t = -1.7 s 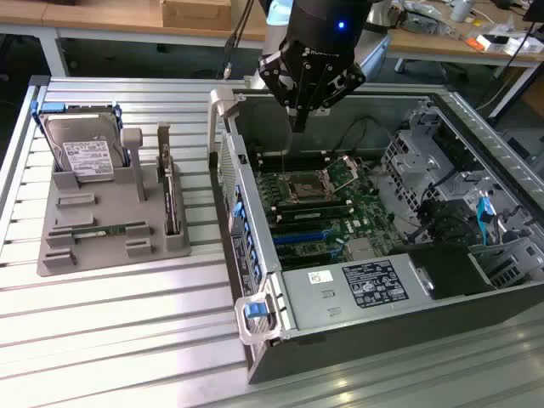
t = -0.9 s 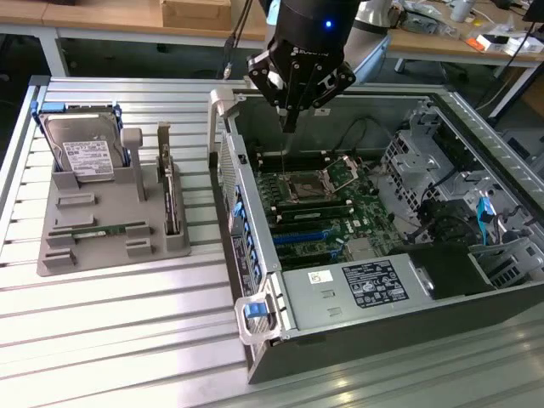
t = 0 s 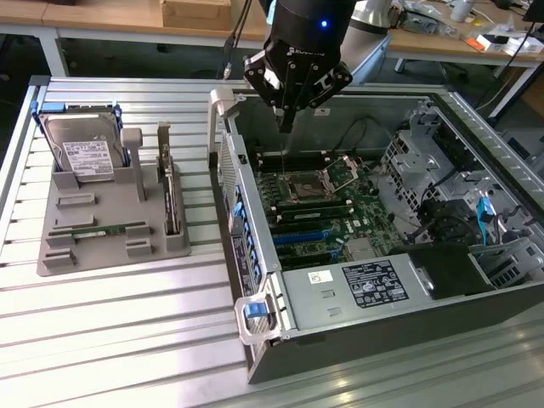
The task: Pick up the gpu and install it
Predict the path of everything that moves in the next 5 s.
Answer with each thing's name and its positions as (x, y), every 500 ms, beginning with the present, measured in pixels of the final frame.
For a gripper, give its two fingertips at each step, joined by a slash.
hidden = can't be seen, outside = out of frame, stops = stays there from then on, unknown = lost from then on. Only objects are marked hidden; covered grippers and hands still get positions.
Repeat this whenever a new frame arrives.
gripper: (285, 129)/(285, 129) (283, 129)/(283, 129) (278, 129)/(277, 129) (274, 129)/(273, 129) (271, 130)/(270, 130) (266, 130)/(266, 130) (262, 130)/(261, 130) (257, 130)/(257, 130) (253, 130)/(253, 130) (250, 130)/(249, 130) (245, 130)/(244, 130)

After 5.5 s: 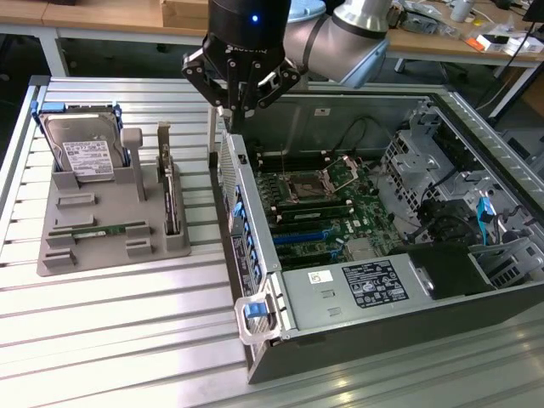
gripper: (237, 130)/(237, 130) (229, 131)/(229, 131) (223, 131)/(222, 131) (217, 131)/(216, 131) (210, 131)/(209, 131) (206, 131)/(205, 131) (200, 131)/(199, 131) (193, 131)/(192, 131) (183, 132)/(183, 132) (177, 132)/(176, 132) (177, 132)/(176, 132)

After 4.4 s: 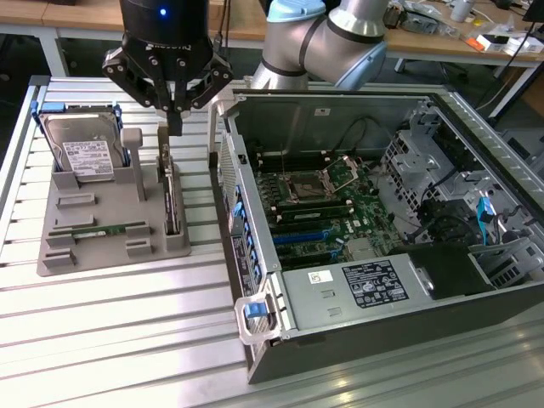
gripper: (177, 132)/(176, 132) (177, 132)/(176, 132) (177, 132)/(176, 132) (179, 132)/(173, 132) (190, 132)/(162, 132) (190, 135)/(162, 135) (190, 137)/(162, 137) (190, 139)/(162, 139) (190, 141)/(162, 141) stops

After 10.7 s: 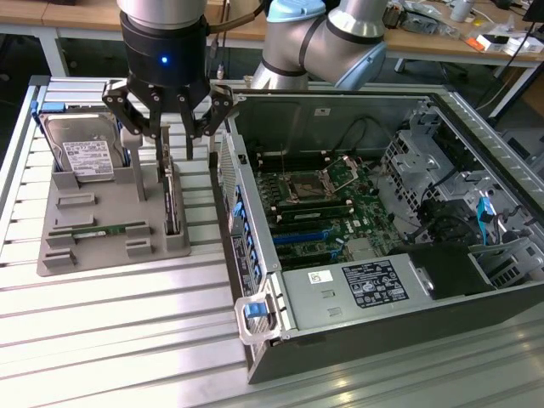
gripper: (189, 156)/(163, 156) (189, 158)/(163, 158) (189, 159)/(163, 159) (189, 161)/(163, 161) (189, 162)/(164, 162) (189, 163)/(163, 164) (189, 164)/(163, 165) (187, 166)/(162, 166) (185, 168)/(160, 168) (183, 170)/(158, 170) (182, 171)/(157, 171)

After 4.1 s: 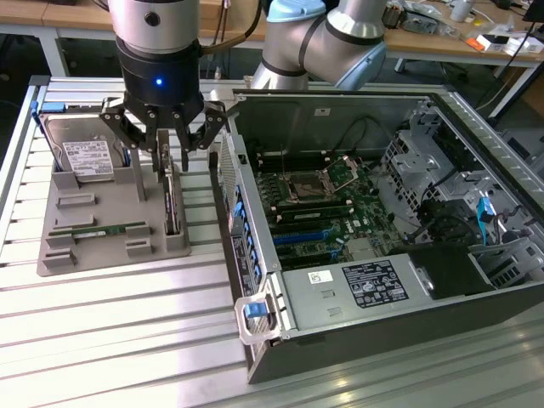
gripper: (185, 168)/(159, 168) (183, 170)/(158, 170) (182, 172)/(157, 172) (182, 175)/(157, 175) (182, 177)/(157, 177) (181, 179)/(157, 179) (181, 183)/(157, 184) (181, 184)/(157, 184) (181, 185)/(157, 186) (181, 187)/(157, 187) (181, 193)/(158, 193)

